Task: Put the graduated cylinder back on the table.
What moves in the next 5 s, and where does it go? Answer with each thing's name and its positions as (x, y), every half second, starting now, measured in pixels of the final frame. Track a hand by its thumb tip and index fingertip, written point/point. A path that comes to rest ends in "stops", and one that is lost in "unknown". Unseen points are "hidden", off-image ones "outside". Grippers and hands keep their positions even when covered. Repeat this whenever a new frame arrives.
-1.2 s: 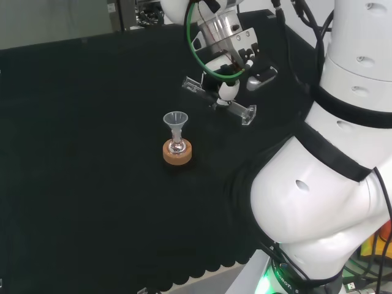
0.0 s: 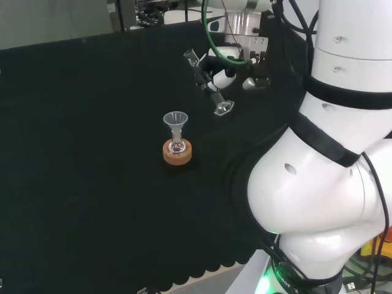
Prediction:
clear glass graduated cylinder: (208, 83) (202, 81) (197, 78) (194, 77) (193, 76) (193, 79) stops
robot hand: (205, 89)/(198, 77) (199, 87)/(194, 75) (194, 84)/(190, 73) (190, 83)/(186, 72) (189, 83)/(185, 72) (189, 86)/(185, 75) (188, 89)/(185, 77) (188, 91)/(184, 79) (190, 90)/(183, 75) (189, 87)/(183, 65) (194, 79)/(190, 54)

